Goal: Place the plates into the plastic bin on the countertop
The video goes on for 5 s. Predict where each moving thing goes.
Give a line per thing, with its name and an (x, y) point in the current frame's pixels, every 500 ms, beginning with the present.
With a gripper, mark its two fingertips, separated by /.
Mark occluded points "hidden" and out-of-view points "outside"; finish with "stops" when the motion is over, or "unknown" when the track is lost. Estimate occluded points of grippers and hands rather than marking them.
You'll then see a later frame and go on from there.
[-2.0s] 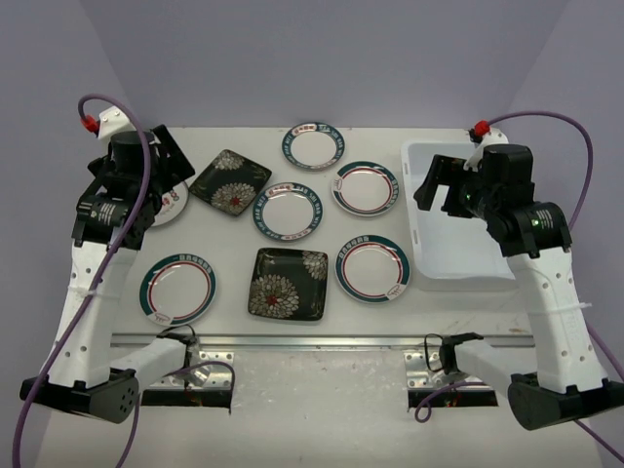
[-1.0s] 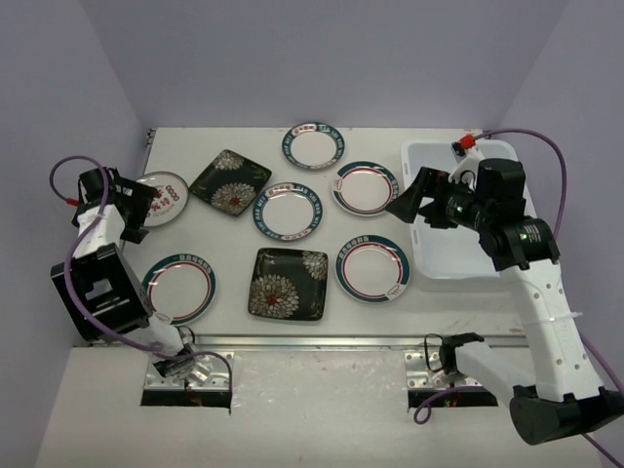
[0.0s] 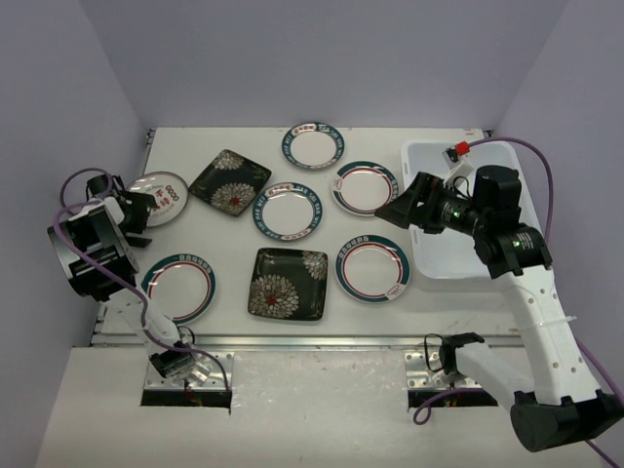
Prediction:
dark square floral plate: (230, 182) (230, 182) (232, 178) (233, 174) (234, 166) (237, 145) (310, 172) (339, 191) (364, 201) (442, 191) (460, 205)
robot's left gripper: (150, 238)/(157, 209) (187, 219)/(201, 192) (212, 217)/(225, 191) (221, 199)/(221, 199) (222, 184)/(222, 183) (221, 163)/(221, 162) (283, 180)/(283, 180) (305, 196)/(305, 196) (287, 177)/(303, 163) (246, 195)/(270, 180) (246, 208)/(270, 196)
robot's right gripper: (378, 211)/(400, 215) (377, 208)/(399, 213) (377, 208)/(400, 212) (378, 203)/(401, 208) (379, 201)/(401, 207) (374, 195)/(397, 202) (366, 160)/(389, 165) (371, 190)/(373, 191) (399, 201)/(399, 201) (463, 213)/(463, 213) (469, 227)/(469, 227)

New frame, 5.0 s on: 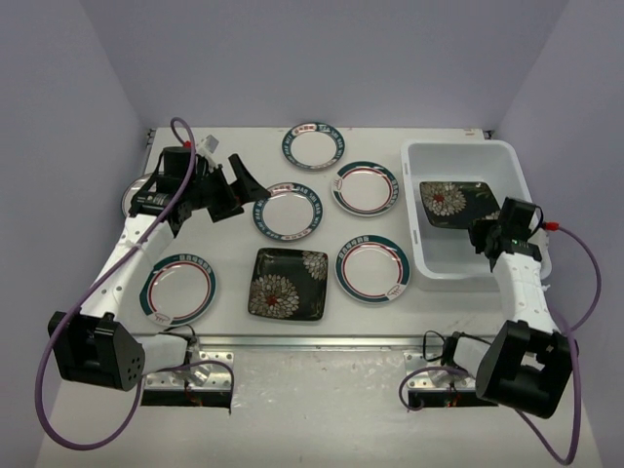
dark square floral plate: (460, 205) (453, 209) (446, 198) (446, 204) stops
dark square floral plate: (289, 284) (289, 284) (289, 284) (289, 284) (289, 284) (289, 284) (293, 280) (290, 259) (315, 228) (321, 219) (417, 183)
robot's left gripper: (245, 207)/(270, 195) (246, 212)/(270, 201) (243, 217)/(269, 206) (228, 239)/(258, 229) (237, 273)/(266, 264) (256, 280)/(266, 276) (262, 279)/(263, 278) (260, 260)/(260, 260) (277, 237)/(278, 237) (286, 223)/(286, 222) (236, 194)/(261, 179)
robot's right gripper: (470, 226)/(470, 226) (464, 230)/(464, 230) (460, 201)/(461, 218) (460, 191)/(461, 223) (436, 163)/(442, 190) (396, 175)/(404, 180) (395, 181)/(401, 183) (374, 195)/(382, 203) (354, 221)/(365, 228) (345, 224)/(345, 224) (417, 203)/(417, 204)

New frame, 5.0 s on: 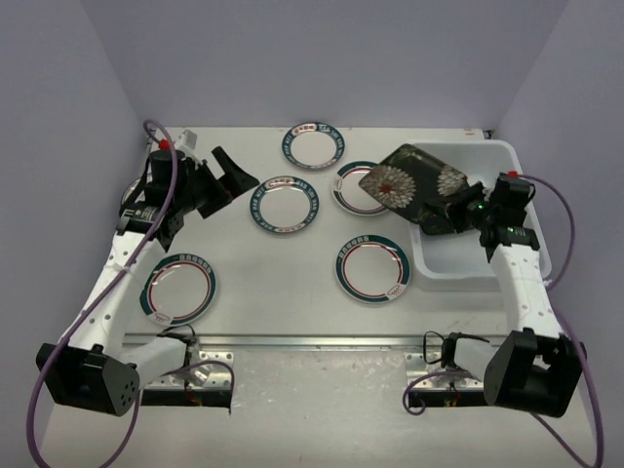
dark square floral plate: (417, 183) (457, 199) (451, 203) (449, 197) (447, 192) (445, 193) (445, 198) stops
green and red rimmed plate: (372, 268) (372, 268) (372, 268) (372, 268) (372, 268) (372, 268) (372, 268) (372, 268) (372, 268) (366, 262) (346, 245)
robot's left gripper: (234, 198)/(260, 183) (231, 232)/(259, 220) (234, 238)/(261, 227) (235, 245)/(262, 235) (234, 246)/(261, 236) (237, 250)/(263, 239) (238, 251)/(264, 241) (258, 250)/(283, 240) (320, 266)/(342, 260) (342, 262)/(345, 261) (313, 254)/(313, 254)
robot's right gripper: (425, 202)/(425, 203) (464, 221)/(464, 222) (458, 229)/(458, 230) (452, 218)/(452, 219) (448, 211)/(448, 212) (437, 213)/(440, 228) (435, 206)/(443, 237) (406, 174)/(427, 200) (383, 198)/(412, 204) (378, 223)/(405, 227) (378, 224)/(407, 228)

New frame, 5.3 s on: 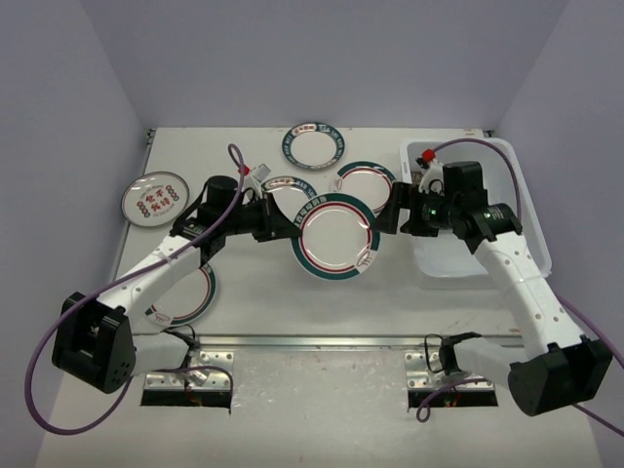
green and red rimmed plate: (335, 236) (373, 231) (429, 201) (453, 208) (448, 198) stops
plate with lettered teal rim: (285, 205) (285, 205) (285, 205) (285, 205) (285, 205) (285, 205) (285, 205) (285, 204) (297, 205) (317, 213) (395, 206)
robot's left gripper: (303, 234)/(303, 234) (307, 234)/(308, 234) (259, 227)/(280, 215) (256, 229)/(278, 219) (258, 230)/(280, 220) (246, 236)/(272, 224) (242, 229)/(265, 214) (258, 211)/(261, 209) (259, 210)/(259, 210) (287, 215)/(287, 215) (268, 203)/(284, 191)
robot's right gripper: (372, 227)/(398, 229) (371, 227)/(371, 227) (449, 214)/(449, 214) (471, 234)/(471, 234) (463, 200)/(463, 223) (448, 206)/(452, 238) (421, 183)/(436, 207) (397, 187)/(407, 193) (393, 175)/(402, 186) (350, 202)/(362, 209) (401, 205)/(401, 205)

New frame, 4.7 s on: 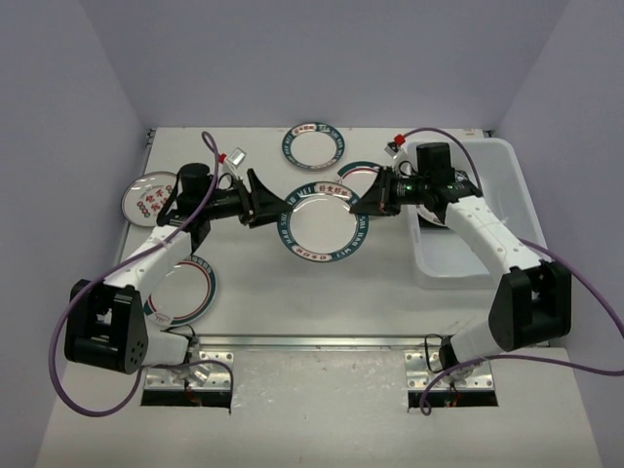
plate with lettered teal rim: (323, 221) (458, 193) (459, 204) (445, 198) stops
green and red rimmed plate: (365, 188) (365, 188) (365, 188) (365, 188) (365, 188) (365, 188) (365, 186) (356, 205) (351, 224) (359, 231) (429, 196)
robot's left gripper: (285, 216)/(291, 209) (258, 235)/(277, 220) (258, 240)/(277, 226) (259, 241)/(279, 227) (293, 226)/(314, 213) (314, 203)/(330, 186) (341, 197)/(343, 195) (328, 217)/(328, 217) (320, 229)/(320, 229) (312, 223)/(324, 215) (256, 214)/(280, 202)
robot's right gripper: (352, 210)/(352, 210) (483, 210)/(483, 210) (474, 223)/(474, 224) (457, 195)/(464, 226) (444, 182)/(458, 210) (413, 198)/(423, 217) (413, 197)/(423, 215) (414, 187)/(423, 204) (390, 197)/(399, 208) (386, 215)/(386, 215) (472, 209)/(472, 209)

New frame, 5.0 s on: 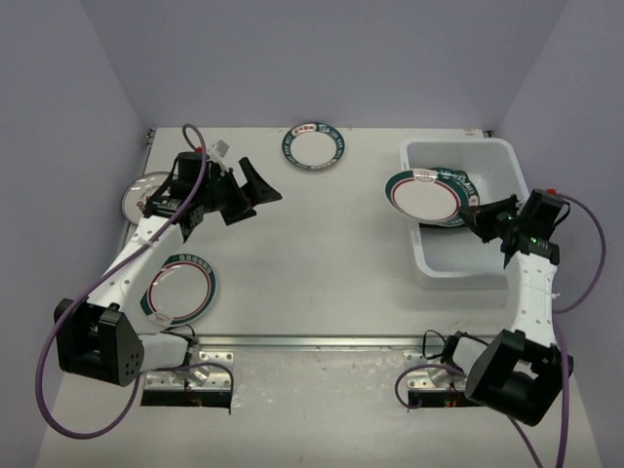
green and red rimmed plate: (427, 196) (451, 201) (446, 198) stops
plate with lettered teal rim: (313, 146) (313, 146) (313, 146) (313, 146) (313, 146) (313, 146) (313, 143) (325, 173) (344, 218) (388, 207) (460, 206)
robot's left gripper: (259, 211)/(282, 198) (254, 231)/(278, 220) (256, 234)/(280, 224) (267, 228)/(289, 214) (277, 197)/(295, 178) (284, 171)/(294, 150) (290, 155)/(290, 155) (289, 172)/(289, 172) (313, 213)/(313, 213) (291, 197)/(312, 185) (239, 218)/(266, 203)
robot's right gripper: (458, 209)/(458, 209) (476, 221)/(476, 221) (459, 183)/(463, 214) (442, 193)/(453, 224) (428, 167)/(444, 187) (411, 201)/(421, 217) (411, 199)/(417, 217) (412, 155)/(418, 176) (374, 208)/(381, 213) (392, 216)/(392, 216) (485, 225)/(485, 225)

